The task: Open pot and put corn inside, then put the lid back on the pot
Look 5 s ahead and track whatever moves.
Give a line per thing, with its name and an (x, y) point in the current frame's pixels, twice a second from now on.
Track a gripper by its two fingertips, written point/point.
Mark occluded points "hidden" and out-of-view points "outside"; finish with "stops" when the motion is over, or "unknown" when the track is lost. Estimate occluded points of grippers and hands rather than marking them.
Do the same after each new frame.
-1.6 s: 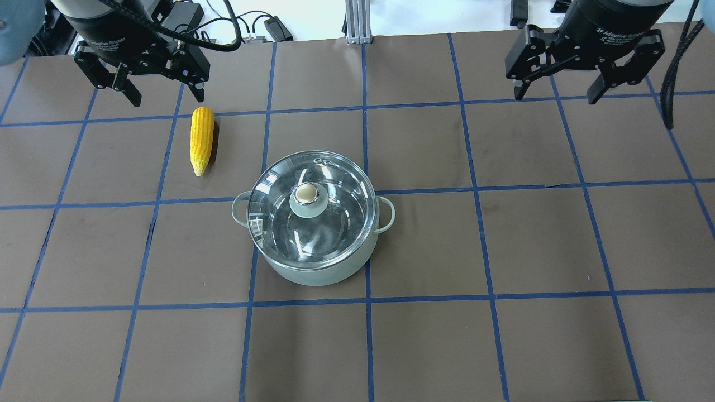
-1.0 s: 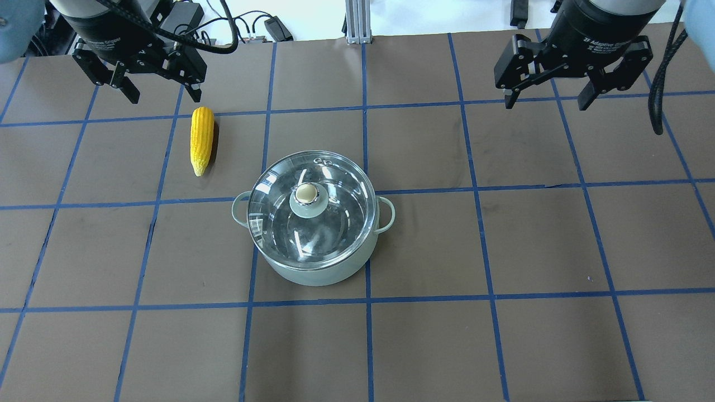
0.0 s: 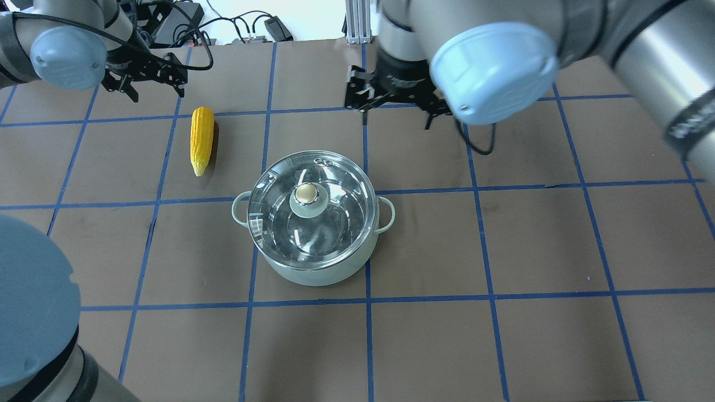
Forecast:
yellow corn cob: (201, 141) (201, 141) (201, 141) (201, 140) (196, 134) (192, 128) (191, 121) (221, 114) (282, 138) (313, 186) (311, 202)
glass pot lid with knob: (312, 209) (312, 209) (312, 209) (313, 208) (324, 199) (336, 190) (365, 178) (480, 154) (521, 160) (530, 167) (530, 168)
robot's left gripper: (137, 99)/(179, 94) (166, 121)/(202, 113) (172, 127)/(207, 120) (183, 130)/(217, 124) (189, 131)/(219, 125) (194, 124)/(211, 121) (183, 105)/(200, 101) (219, 96)/(236, 92) (303, 135)/(321, 134) (312, 164)/(329, 164) (310, 183)/(327, 183)
robot's right gripper: (397, 114)/(457, 118) (300, 154)/(351, 161) (281, 182)/(327, 187) (290, 191)/(323, 194) (292, 194)/(321, 197) (296, 191)/(321, 194) (330, 160)/(358, 163) (454, 127)/(489, 129) (512, 135)/(549, 136) (516, 139)/(553, 139) (516, 140)/(553, 140)

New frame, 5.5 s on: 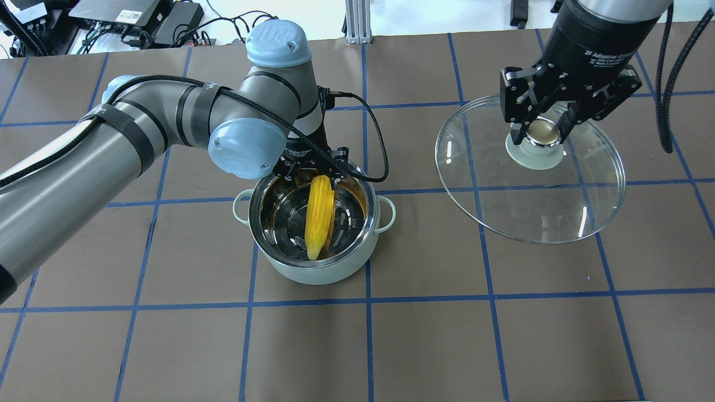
glass pot lid with knob: (530, 170) (530, 170) (529, 170) (492, 171) (385, 178) (323, 196) (309, 203) stops
robot's left gripper: (298, 186)/(331, 187) (281, 180)/(326, 181) (236, 126)/(285, 124) (146, 103)/(200, 100) (111, 96)/(172, 94) (110, 95)/(171, 92) (124, 94)/(184, 90) stops
robot's right gripper: (516, 141)/(553, 140) (516, 142)/(553, 141) (516, 142)/(553, 142) (508, 139)/(545, 140) (381, 151)/(412, 153) (303, 175)/(330, 179) (295, 183)/(321, 187) (298, 190)/(323, 195) stops

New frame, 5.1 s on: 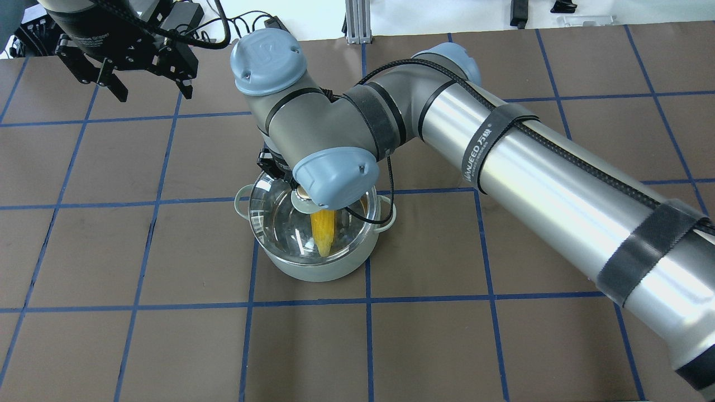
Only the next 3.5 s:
robot's right gripper: (298, 187)/(324, 192) (294, 183)/(325, 188) (315, 155)/(367, 161) (425, 121)/(492, 126) (460, 125)/(529, 127) (467, 119)/(536, 116) stops

